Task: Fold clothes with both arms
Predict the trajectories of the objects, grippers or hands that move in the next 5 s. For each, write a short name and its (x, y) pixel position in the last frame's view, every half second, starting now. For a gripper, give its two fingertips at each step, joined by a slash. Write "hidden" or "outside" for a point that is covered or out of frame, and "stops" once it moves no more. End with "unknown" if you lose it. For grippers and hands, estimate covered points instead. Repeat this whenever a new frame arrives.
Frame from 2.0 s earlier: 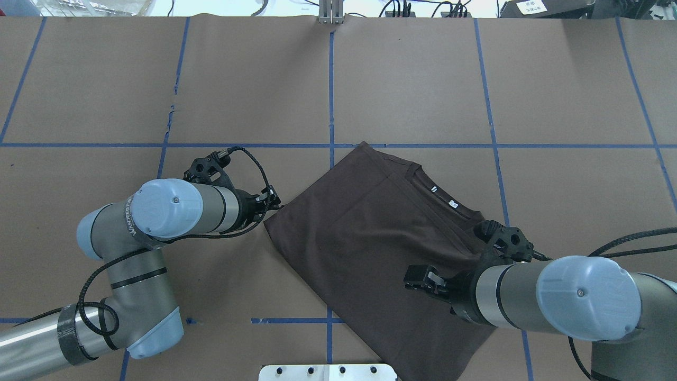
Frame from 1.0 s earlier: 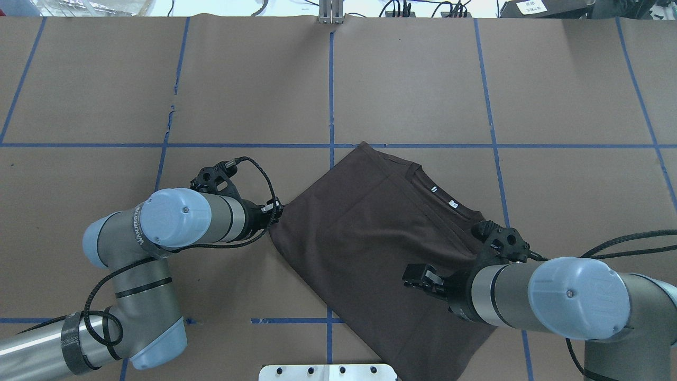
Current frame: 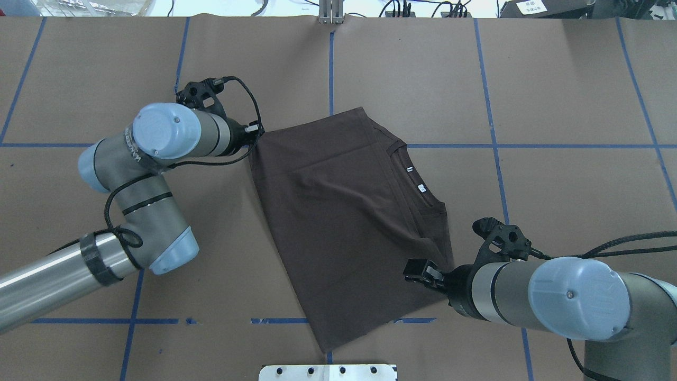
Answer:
dark brown T-shirt: (347, 220) (326, 182) stops
robot's left gripper: (252, 139)/(253, 138) (265, 76)/(265, 75) (248, 91)/(265, 81) (243, 99)/(260, 89) (244, 99)/(261, 90) (247, 105)/(264, 95) (247, 107)/(265, 97) (248, 109)/(265, 99) (247, 109)/(264, 99) (247, 129)/(264, 117) (261, 210)/(278, 197)
robot's right gripper: (409, 277)/(450, 300) (398, 269)/(437, 291) (376, 252)/(413, 273) (367, 245)/(397, 262) (376, 249)/(403, 264) (379, 249)/(399, 260) (378, 250)/(398, 261) (384, 256)/(394, 261) (388, 257)/(390, 258) stops

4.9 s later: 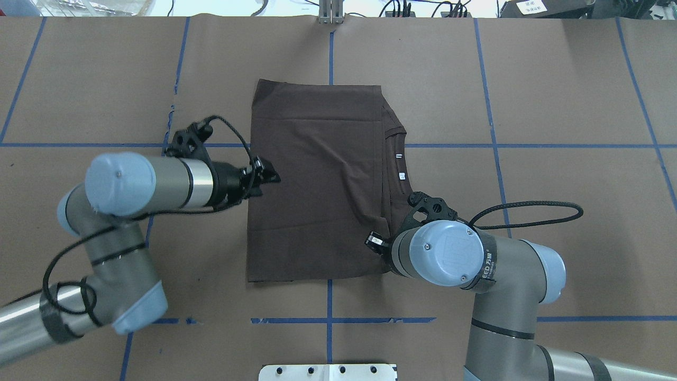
dark brown T-shirt: (325, 182) (326, 184) (326, 184) (326, 184) (326, 184) (328, 189) (329, 216) (327, 198) (324, 179) (323, 167) (323, 166)
robot's left gripper: (261, 184)/(277, 172) (244, 250)/(262, 238) (241, 269)/(259, 257) (244, 278)/(261, 267) (249, 278)/(257, 273) (258, 275)/(258, 275) (253, 284)/(254, 284) (257, 209)/(257, 208) (251, 142)/(252, 142) (239, 94)/(246, 90) (224, 88)/(248, 77)
robot's right gripper: (387, 255)/(388, 256) (385, 256)/(387, 257) (385, 256)/(387, 257) (385, 256)/(387, 257) (384, 256)/(386, 257) (385, 256)/(387, 257) (399, 262)/(400, 263) (393, 192)/(394, 193) (376, 150)/(378, 151) (364, 102)/(381, 112) (382, 84)/(415, 102)

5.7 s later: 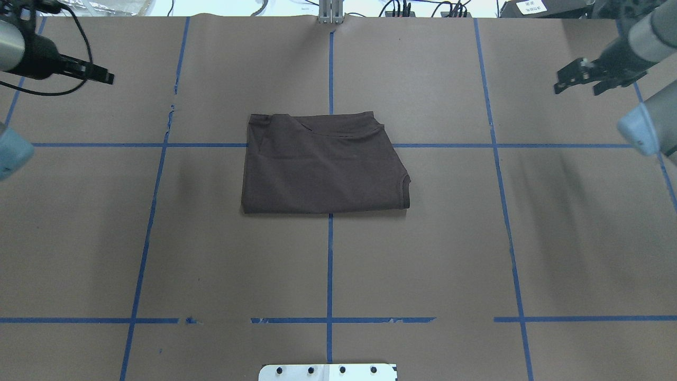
robot's left gripper: (82, 72)/(110, 79) outside outside outside outside outside outside stops
robot's right gripper: (555, 92)/(592, 92) (676, 91)/outside outside outside outside outside outside (674, 134)/outside (671, 135)/outside stops

